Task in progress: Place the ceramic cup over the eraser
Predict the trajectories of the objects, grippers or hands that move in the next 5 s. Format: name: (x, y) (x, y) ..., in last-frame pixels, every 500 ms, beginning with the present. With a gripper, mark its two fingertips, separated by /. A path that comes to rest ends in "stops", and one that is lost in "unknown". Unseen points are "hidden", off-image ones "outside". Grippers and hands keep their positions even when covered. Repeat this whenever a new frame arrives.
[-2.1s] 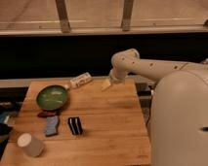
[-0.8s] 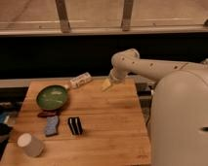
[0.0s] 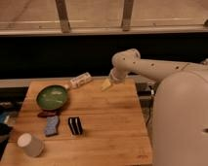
robot's right gripper: (103, 90)/(120, 83) (90, 92)/(105, 82) (73, 100)/(87, 86) (74, 100)/(88, 86) (64, 105)/(76, 87) (48, 117)/(58, 95) (45, 120)/(54, 98) (38, 125)/(47, 102) (35, 128)/(43, 105) (36, 133)/(44, 110) (32, 137)/(39, 113)

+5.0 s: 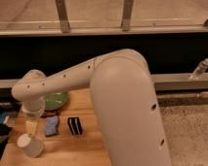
robot's right gripper: (32, 137)/(39, 113) (27, 143)/(34, 118) (24, 148)/(30, 122) (24, 148)/(30, 123) (23, 151)/(30, 127) (22, 156)/(28, 131) (18, 161)/(25, 135) (23, 159)/(28, 141) (26, 151)/(27, 148) (24, 148)/(25, 146) (27, 144)/(28, 142)

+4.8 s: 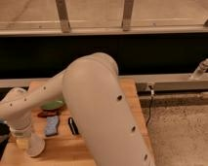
white ceramic cup: (32, 145) (33, 141) (33, 140) (43, 125) (53, 110) (60, 101) (63, 102) (72, 107) (73, 111) (75, 116) (76, 117)
robot's right gripper: (26, 145)/(27, 144) (28, 142)/(28, 141) (28, 140)/(28, 138) (33, 124)/(34, 122) (47, 102)/(47, 101) (54, 99)/(55, 98) (55, 99)/(55, 97) (70, 105)/(70, 103) (74, 111)/(75, 110) (72, 113)/(73, 111) (72, 113)/(73, 111)

